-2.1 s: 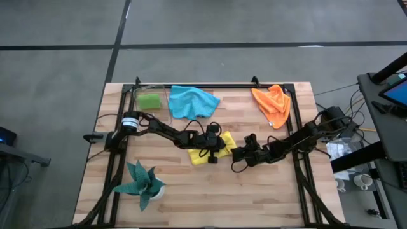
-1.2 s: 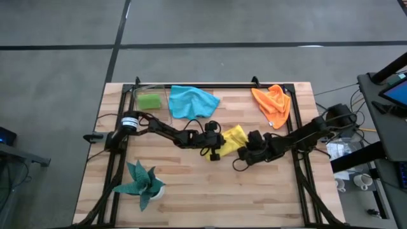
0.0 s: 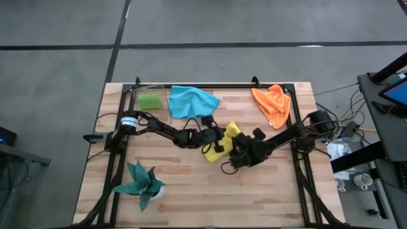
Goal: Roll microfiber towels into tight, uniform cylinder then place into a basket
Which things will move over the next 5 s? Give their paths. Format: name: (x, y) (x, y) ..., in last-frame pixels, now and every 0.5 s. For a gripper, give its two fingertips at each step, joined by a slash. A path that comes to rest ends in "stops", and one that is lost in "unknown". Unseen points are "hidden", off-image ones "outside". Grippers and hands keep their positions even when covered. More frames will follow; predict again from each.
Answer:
yellow microfiber towel: (221, 142) (217, 145) (215, 146) (210, 151) (206, 157) (204, 161) stops
robot's left gripper: (226, 129)/(226, 129) (228, 118)/(228, 118) (229, 113)/(229, 113) (200, 97)/(200, 97) (192, 98)/(192, 98) (195, 112)/(195, 112) (211, 127)/(211, 127) (211, 139)/(211, 139) (211, 148)/(211, 148) (207, 152)/(207, 152) (203, 152)/(203, 152)
robot's right gripper: (242, 138)/(242, 138) (236, 139)/(236, 139) (234, 141)/(234, 141) (228, 143)/(228, 143) (223, 145)/(223, 145) (222, 151)/(221, 151) stops

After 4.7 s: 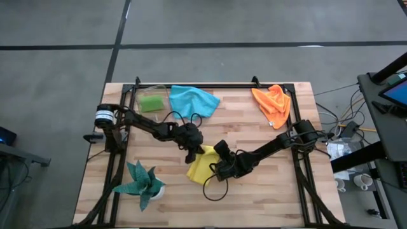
robot's left gripper: (204, 153)/(204, 153) (203, 152)/(203, 152) (202, 150)/(202, 150) (202, 150)/(202, 150) (202, 149)/(202, 149) (202, 148)/(202, 148) (202, 148)/(202, 148) (202, 148)/(202, 148) (201, 136)/(201, 136) (209, 142)/(209, 142) (207, 153)/(207, 153)
robot's right gripper: (221, 152)/(221, 152) (221, 152)/(221, 151) (230, 149)/(230, 144) (225, 150)/(225, 150) (218, 154)/(218, 154) (221, 154)/(221, 154) (216, 143)/(216, 143) (214, 152)/(214, 152) (213, 154)/(213, 154) stops

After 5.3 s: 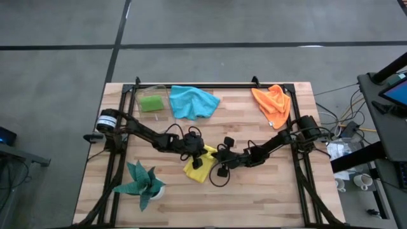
yellow microfiber towel: (200, 162) (201, 161) (203, 156) (204, 156) (204, 158) (205, 159) (207, 159) (208, 160) (213, 158) stops
robot's left gripper: (206, 153)/(206, 153) (204, 151)/(204, 151) (207, 145)/(207, 145) (213, 146)/(213, 146) (214, 160)/(214, 160) (218, 158)/(218, 158) (221, 149)/(221, 149) (221, 158)/(221, 158) (220, 159)/(220, 159) (215, 155)/(215, 155) (207, 144)/(207, 144)
robot's right gripper: (212, 155)/(212, 155) (212, 152)/(212, 152) (221, 142)/(221, 141) (226, 138)/(226, 138) (227, 137)/(227, 136) (229, 134)/(229, 134) (231, 132)/(231, 132) (236, 130)/(237, 130) (237, 131)/(237, 130) (243, 151)/(243, 151) (242, 166)/(245, 160)

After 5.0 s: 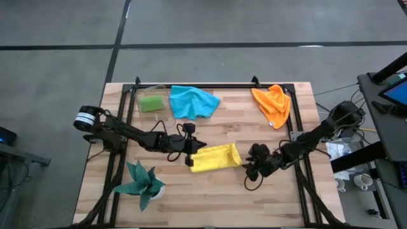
robot's left gripper: (207, 144)/(207, 144) (207, 144)/(207, 144) (212, 146)/(212, 146) (227, 138)/(227, 138) (232, 137)/(232, 137) (231, 136)/(231, 136) (229, 136)/(229, 136) (229, 136)/(229, 136) (228, 135)/(228, 135) (226, 137)/(226, 137) (225, 137)/(225, 137)
robot's right gripper: (242, 166)/(245, 160) (238, 166)/(240, 159) (240, 160)/(240, 160) (240, 154)/(240, 154) (238, 143)/(238, 143) (236, 143)/(236, 143) (237, 143)/(237, 143) (237, 142)/(237, 142) (236, 142)/(236, 142) (236, 141)/(236, 141) (238, 142)/(240, 137)

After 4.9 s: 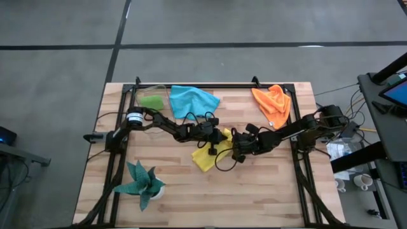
yellow microfiber towel: (214, 150) (214, 149) (214, 148) (214, 147) (215, 146) (219, 139) (221, 138) (222, 136) (223, 137) (221, 138) (219, 139)
robot's left gripper: (225, 138)/(225, 138) (224, 134)/(224, 134) (224, 134)/(224, 134) (224, 134)/(224, 134) (224, 132)/(224, 132) (220, 126)/(220, 126) (218, 140)/(218, 140) (221, 146)/(221, 146) (222, 149)/(222, 149) (220, 143)/(220, 143) (217, 127)/(217, 127)
robot's right gripper: (236, 142)/(237, 139) (241, 139)/(246, 135) (237, 134)/(242, 134) (231, 138)/(236, 137) (234, 137)/(235, 137) (239, 130)/(240, 130) (239, 127)/(239, 127) (235, 125)/(235, 125) stops

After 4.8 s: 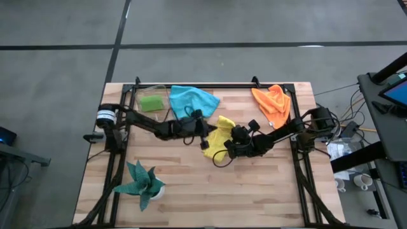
yellow microfiber towel: (219, 139) (219, 139) (218, 138) (216, 137) (214, 135) (211, 135) (208, 136) stops
robot's left gripper: (217, 128)/(217, 128) (223, 129)/(223, 129) (224, 127)/(224, 127) (224, 124)/(224, 124) (221, 122)/(221, 122) (214, 114)/(214, 114) (213, 115)/(213, 115) (220, 116)/(220, 116) (221, 124)/(221, 124) (218, 126)/(218, 126) (215, 121)/(215, 121)
robot's right gripper: (234, 126)/(234, 126) (234, 126)/(234, 126) (233, 127)/(233, 127) (228, 133)/(228, 133) (228, 134)/(228, 134) (227, 135)/(227, 135) (224, 136)/(224, 136) (224, 138)/(224, 138) (224, 140)/(224, 139) (224, 139)/(224, 139) (219, 138)/(219, 137)

